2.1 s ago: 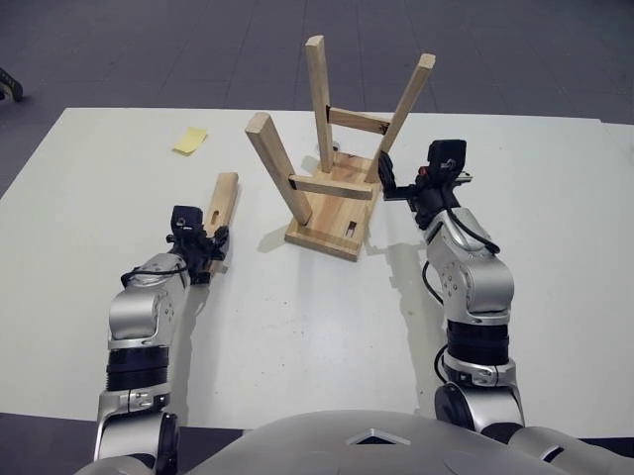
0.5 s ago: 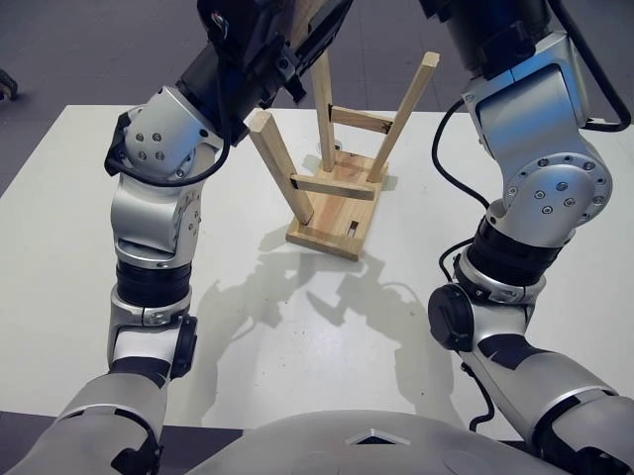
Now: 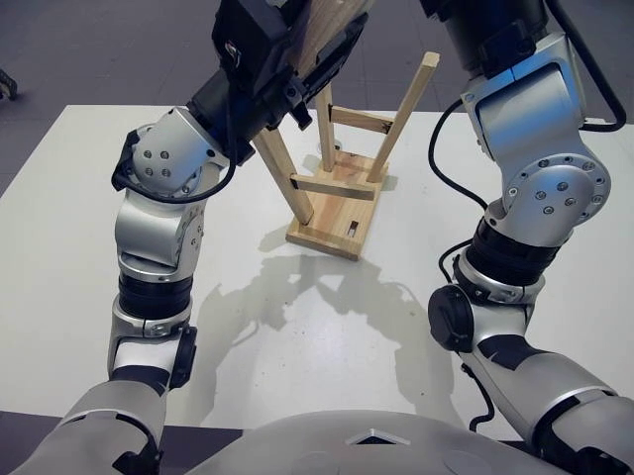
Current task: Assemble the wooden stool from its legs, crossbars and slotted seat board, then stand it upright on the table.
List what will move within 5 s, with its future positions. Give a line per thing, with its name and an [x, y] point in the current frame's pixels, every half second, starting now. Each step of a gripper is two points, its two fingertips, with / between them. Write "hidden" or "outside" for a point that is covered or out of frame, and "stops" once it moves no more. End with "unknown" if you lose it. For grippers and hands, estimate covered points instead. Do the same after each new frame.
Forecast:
wooden stool leg with slot: [332, 10] [349, 14] [350, 14] [383, 14] [512, 43] [441, 156] [429, 186] [436, 179] [444, 171] [440, 173] [435, 175]
wooden stool frame: [339, 164] [339, 164] [339, 164] [339, 164] [339, 164] [339, 164] [342, 164] [356, 163] [371, 162] stops
left gripper: [317, 0]/[368, 13] [326, 0]/[371, 33] [326, 0]/[371, 34] [305, 0]/[396, 38] [67, 14]/[154, 20] [179, 146]/[244, 150] [180, 129]/[243, 128] [193, 137]/[255, 134] [205, 144]/[267, 140] [223, 141]/[286, 138] [235, 134]/[301, 132]
right gripper: [374, 0]/[446, 0] [409, 0]/[434, 0] [407, 0]/[432, 0] [453, 0]/[474, 0] [579, 0]/[602, 0] [469, 95]/[493, 109] [463, 136]/[479, 148] [464, 127]/[483, 141] [465, 118]/[488, 134] [455, 123]/[482, 142] [443, 132]/[473, 150]

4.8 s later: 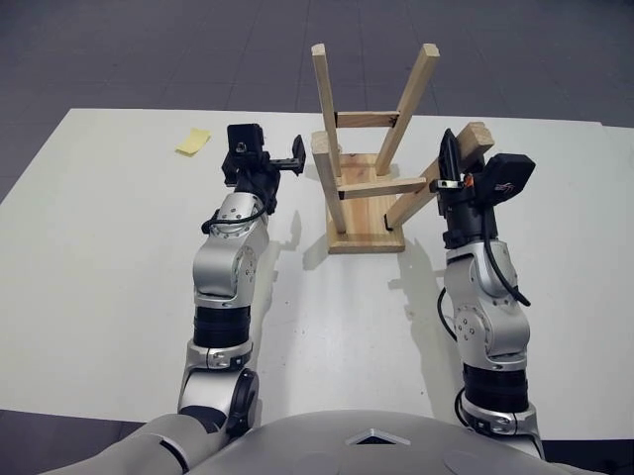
wooden stool leg with slot: [436, 176] [435, 173] [434, 170] [435, 167] [438, 166] [435, 167] [431, 168] [433, 169] [427, 167] [425, 166] [430, 165]
wooden stool frame: [369, 163] [365, 162] [362, 160] [362, 159] [364, 157] [362, 158] [359, 158] stops
left gripper: [234, 138]/[299, 136] [238, 128]/[305, 126] [241, 119]/[311, 116] [246, 109]/[318, 105] [243, 105]/[314, 98] [236, 113]/[305, 106] [247, 126]/[316, 124] [192, 174]/[246, 154] [222, 182]/[275, 171] [222, 187]/[276, 179] [221, 187]/[274, 180]
right gripper: [448, 129]/[477, 148] [436, 136]/[467, 152] [423, 144]/[457, 156] [419, 147]/[461, 154] [489, 99]/[540, 111] [543, 56]/[600, 76] [467, 100]/[540, 113] [453, 39]/[517, 58] [467, 13]/[523, 40] [443, 77]/[510, 78] [435, 130]/[474, 137]

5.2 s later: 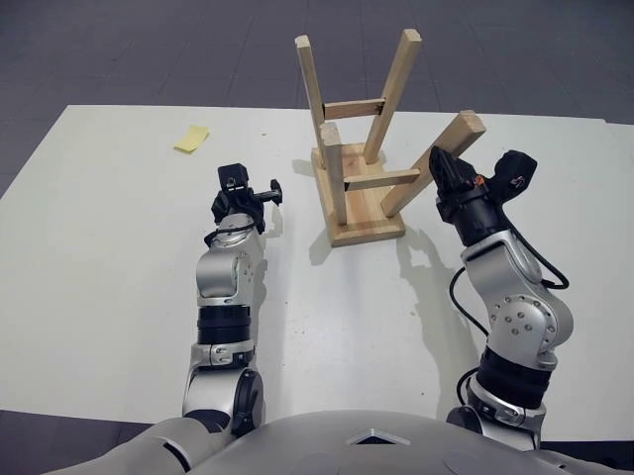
wooden stool leg with slot: [433, 164] [431, 183] [429, 202] [428, 218] [428, 218] [428, 218] [428, 212] [420, 185] [420, 160] stops
wooden stool frame: [361, 153] [385, 151] [409, 149] [429, 147] [429, 147] [430, 147] [426, 143] [405, 119] [420, 98] [457, 112] [461, 113]
left gripper: [221, 187]/[274, 180] [223, 186]/[277, 179] [224, 185]/[279, 179] [226, 183]/[282, 177] [228, 179]/[284, 173] [229, 175]/[286, 170] [230, 172]/[287, 167] [229, 173]/[285, 168] [228, 173]/[284, 168] [225, 167]/[283, 162] [229, 168]/[286, 163]
right gripper: [435, 147]/[459, 161] [424, 173]/[448, 180] [413, 198]/[437, 199] [400, 216]/[426, 211] [382, 203]/[411, 198] [363, 189]/[396, 186] [355, 181]/[383, 179] [364, 173]/[388, 171] [395, 126]/[412, 139] [473, 105]/[467, 131] [496, 100]/[463, 145]

